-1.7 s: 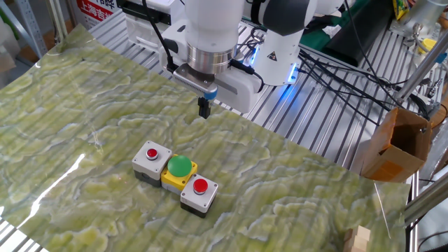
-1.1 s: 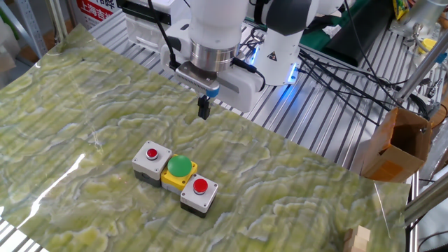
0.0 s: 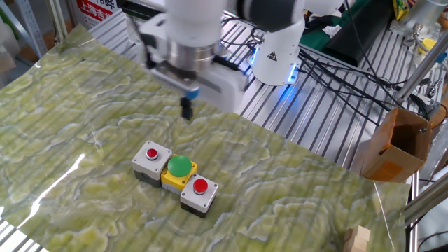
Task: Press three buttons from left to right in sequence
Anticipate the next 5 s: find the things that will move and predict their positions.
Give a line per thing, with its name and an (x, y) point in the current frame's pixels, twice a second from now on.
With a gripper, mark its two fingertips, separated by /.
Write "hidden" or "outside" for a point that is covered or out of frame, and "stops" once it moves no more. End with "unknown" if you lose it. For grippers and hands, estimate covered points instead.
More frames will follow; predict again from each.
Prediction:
gripper: (184, 117)/(184, 117) (163, 119)/(163, 119) (163, 119)/(163, 119) (163, 120)/(163, 120) (163, 120)/(163, 120) (164, 120)/(164, 120) (164, 119)/(164, 119) (164, 117)/(164, 117) (160, 116)/(160, 116) (154, 118)/(154, 118) (154, 118)/(154, 118)

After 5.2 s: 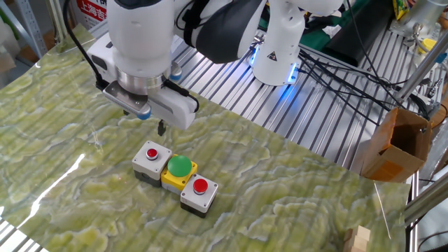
gripper: (154, 118)/(154, 118) (129, 114)/(160, 132) (125, 122)/(157, 140) (123, 133)/(153, 149) (118, 138)/(150, 153) (119, 139)/(150, 152) (120, 139)/(151, 153) (120, 139)/(151, 153) (120, 139)/(151, 153) (121, 137)/(150, 154) (119, 135)/(147, 152)

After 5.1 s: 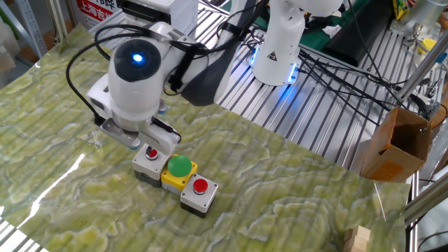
gripper: (116, 134)/(145, 151) (116, 132)/(145, 149) (121, 133)/(149, 150) (120, 136)/(148, 153) (121, 136)/(148, 154) (122, 132)/(149, 149) (127, 119)/(156, 139) (130, 119)/(159, 139) (130, 119)/(159, 139) (130, 119)/(159, 139) (157, 134)/(157, 134)

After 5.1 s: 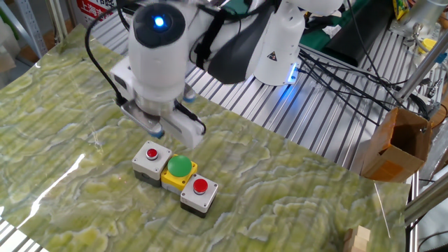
gripper: (158, 135)/(158, 135) (176, 153)/(176, 153) (177, 157)/(177, 157) (176, 162)/(176, 162) (173, 167)/(173, 167) (176, 164)/(176, 164) (178, 156)/(178, 156) (179, 143)/(179, 143) stops

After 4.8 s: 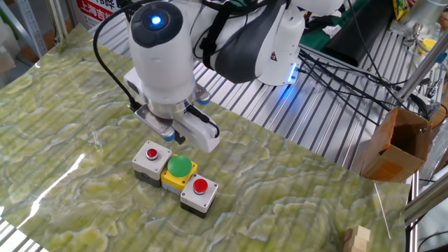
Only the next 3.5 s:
gripper: (180, 141)/(180, 141) (180, 141)/(180, 141) (193, 153)/(193, 153) (198, 173)/(198, 173) (200, 184)/(200, 184) (200, 188)/(200, 188) (200, 189)/(200, 189) (201, 184)/(201, 184)

